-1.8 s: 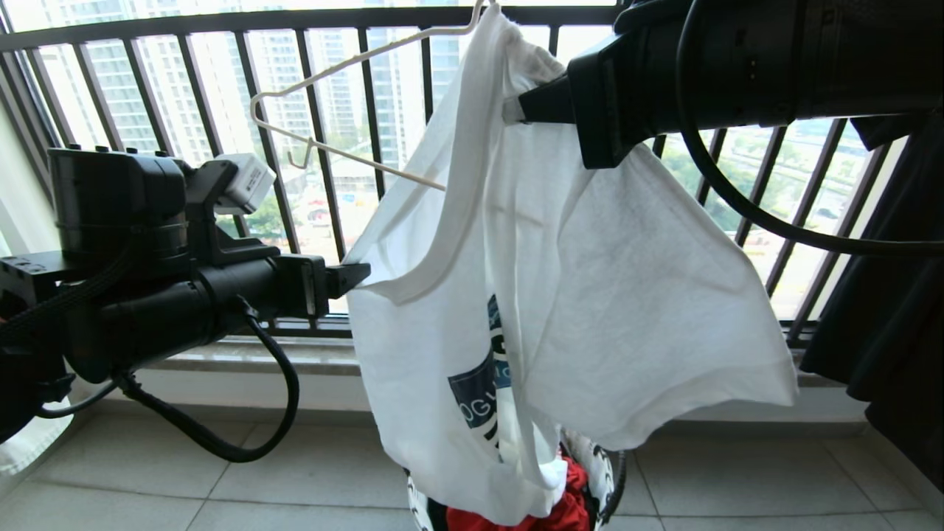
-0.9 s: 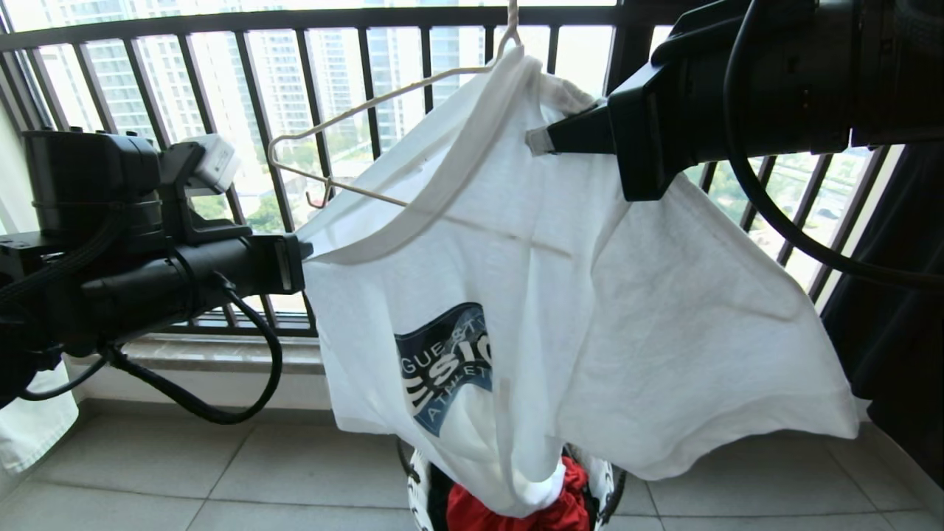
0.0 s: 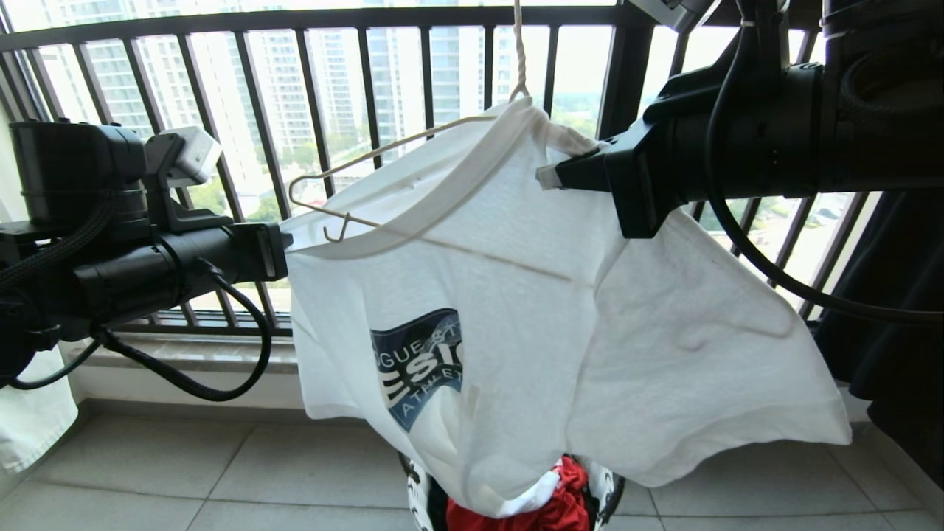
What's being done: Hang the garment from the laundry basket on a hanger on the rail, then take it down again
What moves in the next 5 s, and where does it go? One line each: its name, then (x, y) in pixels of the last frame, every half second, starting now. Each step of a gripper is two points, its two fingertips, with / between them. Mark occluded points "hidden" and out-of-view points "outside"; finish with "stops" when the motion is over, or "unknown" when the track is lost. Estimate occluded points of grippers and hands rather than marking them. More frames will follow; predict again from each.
white printed T-shirt: (549, 310) (522, 302) (513, 319) (506, 330) (499, 340) (489, 344) (474, 351) (472, 365) (470, 379) (468, 392) (448, 387)
beige wire hanger: (528, 204) (518, 193) (516, 212) (518, 234) (516, 253) (495, 260) (478, 271) (472, 293) (466, 314) (459, 332) (442, 318)
robot's left gripper: (285, 237)/(288, 237) (278, 233)/(281, 233) (271, 228)/(273, 228) (259, 229)/(262, 228) (258, 219)/(261, 219) (278, 213)/(280, 213) (311, 209)/(314, 209) (336, 210)/(339, 209) (335, 210)/(337, 210) (360, 228)/(362, 227) (384, 233)/(386, 232)
robot's right gripper: (551, 177)/(556, 173) (549, 165)/(553, 161) (548, 193)/(553, 189) (560, 214)/(564, 210) (556, 234)/(559, 229) (529, 237)/(533, 233) (508, 247)/(512, 243) (520, 252)/(524, 249) (511, 285)/(515, 282) (475, 320)/(478, 316) (450, 310)/(454, 307)

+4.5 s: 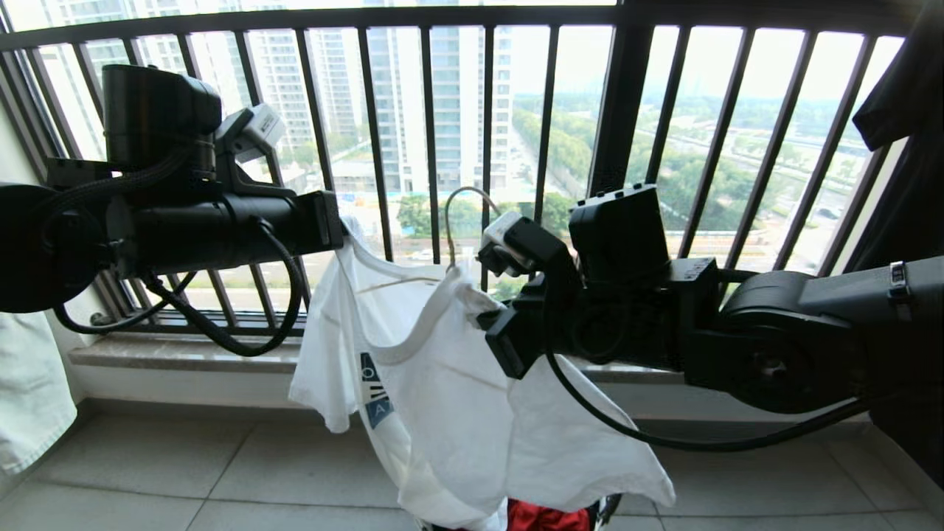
white printed T-shirt: (469, 392) (449, 387) (449, 384) (443, 372) (434, 357) (427, 345) (421, 336) (416, 326) (416, 324) (417, 318) (427, 316)
beige wire hanger: (460, 333) (443, 319) (426, 306) (419, 290) (415, 272) (414, 260) (415, 252) (416, 244) (417, 242) (421, 237) (431, 234)
robot's left gripper: (357, 226)/(359, 226) (383, 233)/(386, 233) (396, 231)/(398, 230) (407, 237)/(409, 237) (392, 222)/(395, 221) (377, 171)/(380, 170) (376, 174)/(379, 173) (357, 187)/(396, 171) (328, 189)/(392, 162) (288, 177)/(363, 139) (251, 135)/(293, 120)
robot's right gripper: (477, 319)/(481, 315) (451, 310)/(455, 307) (426, 312)/(430, 309) (416, 301)/(421, 299) (410, 283)/(415, 280) (405, 265)/(410, 262) (404, 256)/(409, 254) (405, 254)/(410, 252) (408, 245)/(414, 244) (411, 241)/(416, 240) (425, 223)/(431, 222)

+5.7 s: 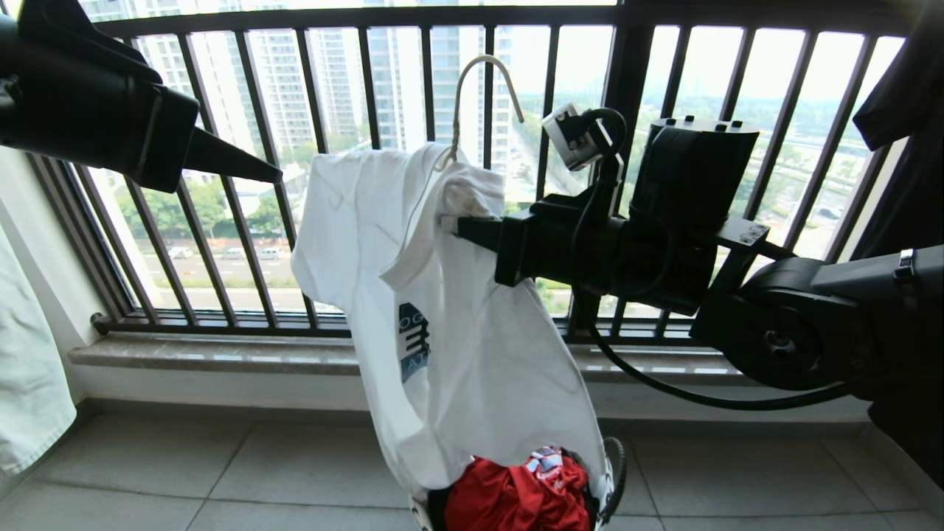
white printed T-shirt: (444, 314) (437, 334) (440, 369) (443, 371) (445, 373) (446, 373) (447, 371) (449, 369) (455, 369) (457, 368) (445, 363)
beige wire hanger: (445, 230) (442, 256) (438, 286) (440, 290) (441, 294) (441, 293) (443, 290) stops
robot's left gripper: (280, 172)/(282, 173) (289, 193)/(291, 194) (300, 212)/(301, 214) (305, 212)/(326, 238) (338, 200)/(358, 252) (365, 218)/(377, 277) (379, 231)/(389, 288) (385, 241)/(392, 285) (390, 260)/(392, 268) stops
robot's right gripper: (448, 225)/(452, 224) (448, 253)/(451, 251) (453, 287)/(455, 285) (455, 291)/(456, 289) (454, 294)/(456, 292) (455, 296)/(457, 294) (456, 294)/(458, 291) (459, 289)/(461, 286) (460, 284)/(461, 281) (460, 281)/(462, 279) (459, 283)/(468, 270)

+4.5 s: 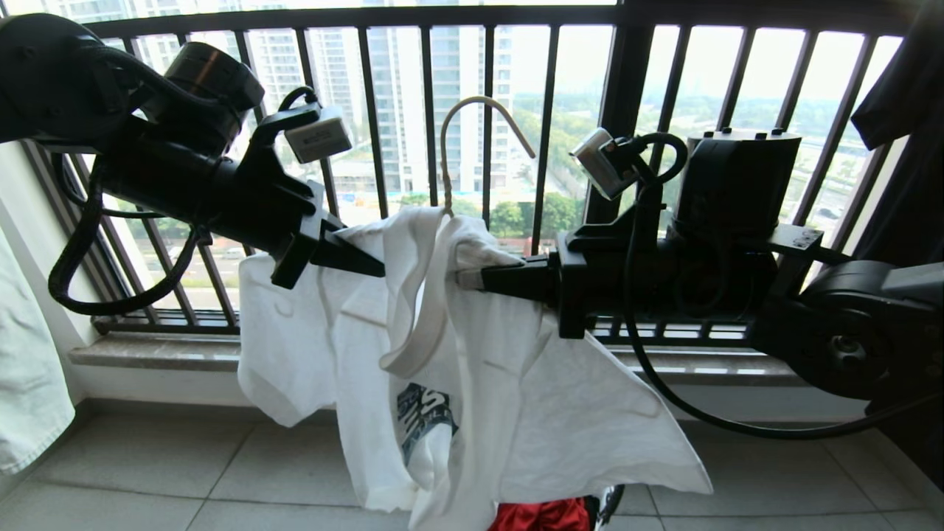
white printed T-shirt: (457, 369) (446, 363) (452, 370) (459, 377) (466, 385) (459, 382) (458, 382) (450, 381) (450, 387) (447, 391) (441, 385)
beige wire hanger: (448, 286) (450, 290) (457, 295) (464, 300) (472, 305) (459, 300) (450, 298) (438, 297) (438, 303) (435, 306) (427, 298)
robot's left gripper: (392, 259)/(393, 267) (393, 255)/(394, 264) (395, 257)/(396, 265) (412, 270)/(413, 278) (421, 281)/(421, 288) (407, 279)/(406, 286) (397, 279)/(396, 284) (385, 278)/(383, 283) (386, 282)/(384, 287) (386, 286)/(384, 290) (376, 281)/(374, 285)
robot's right gripper: (460, 282)/(462, 279) (460, 282)/(468, 271) (452, 289)/(475, 262) (449, 287)/(479, 258) (446, 286)/(481, 259) (449, 278)/(487, 254) (457, 271)/(497, 250) (457, 272)/(497, 251) (441, 289)/(482, 263) (434, 287)/(475, 256) (448, 263)/(489, 233)

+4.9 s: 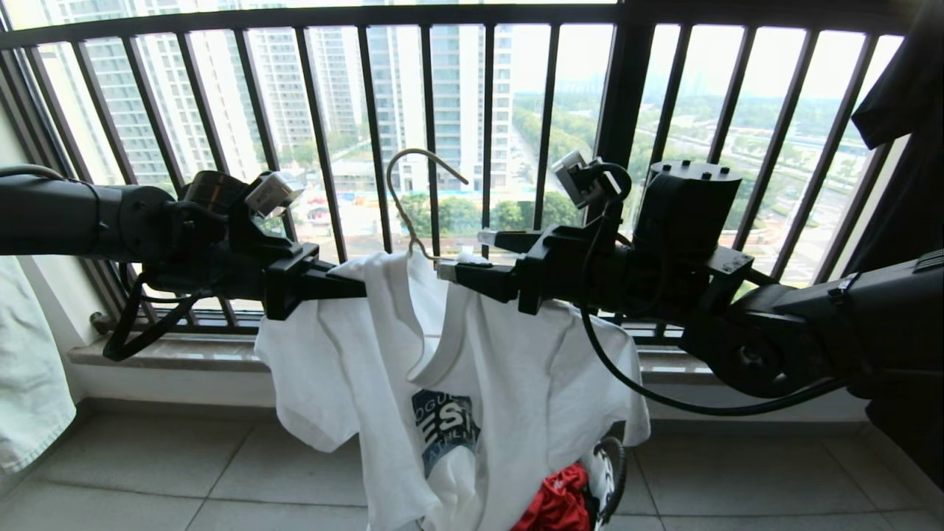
white printed T-shirt: (444, 386) (431, 382) (415, 375) (391, 359) (341, 350) (284, 344) (257, 341) (244, 340) (241, 336) (244, 339) (246, 344)
beige wire hanger: (429, 299) (419, 293) (400, 282) (366, 272) (308, 256) (243, 239) (212, 226) (198, 216) (192, 208) (198, 211) (205, 215)
robot's left gripper: (379, 282)/(377, 286) (366, 275)/(365, 279) (348, 268)/(346, 271) (315, 258)/(312, 261) (254, 255)/(250, 257) (164, 251)/(160, 252) (117, 237)/(112, 236) (112, 230)/(106, 228) (108, 221)/(102, 218) stops
robot's right gripper: (442, 270)/(483, 240) (460, 245)/(502, 216) (481, 215)/(510, 199) (508, 182)/(509, 181) (510, 172)/(511, 172) (519, 157)/(521, 157) (528, 156)/(529, 156) (593, 176)/(595, 176) (653, 207)/(654, 207) (667, 196)/(668, 195) (672, 192)/(673, 192)

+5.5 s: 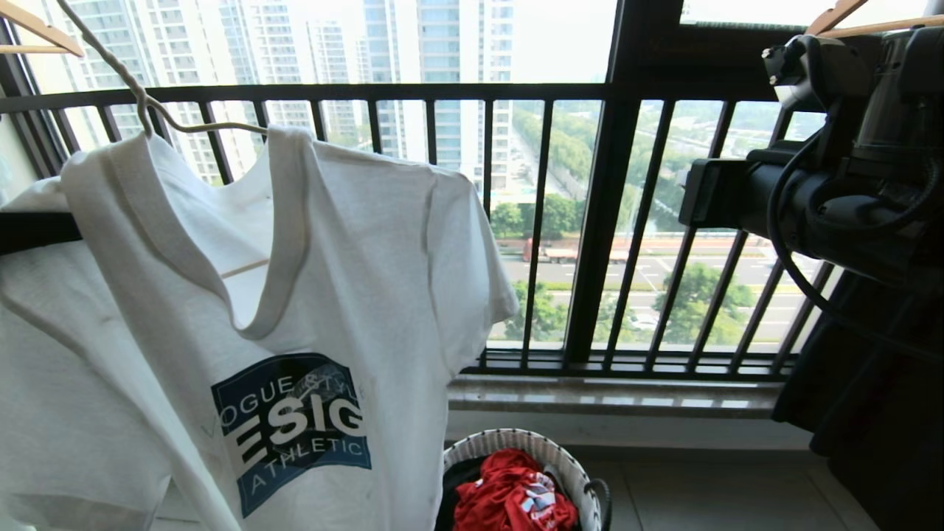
white printed T-shirt: (239, 338) (243, 333) (260, 335) (263, 336) (263, 336) (266, 336) (267, 336) (266, 336) (266, 344) (261, 364) (257, 375)
beige wire hanger: (198, 209) (199, 205) (205, 209) (205, 210) (204, 211) (201, 211) (199, 211) (199, 211) (212, 222) (229, 247) (238, 257)
robot's left gripper: (118, 222)/(112, 220) (110, 220)/(103, 219) (107, 226)/(99, 226) (107, 226)/(97, 226) (100, 233)/(90, 232) (94, 233)/(83, 233) (88, 232)/(77, 232) (90, 232)/(79, 233) (113, 239)/(104, 238) (152, 259)/(147, 260) (168, 266)/(165, 267)
robot's right gripper: (683, 183)/(685, 183) (693, 188)/(695, 188) (736, 202)/(738, 202) (810, 190)/(812, 190) (829, 200)/(831, 200) (837, 197)/(839, 197) (840, 196)/(842, 196) (852, 189)/(855, 189) (843, 194)/(845, 194) (831, 200)/(832, 200) (823, 203)/(825, 203)

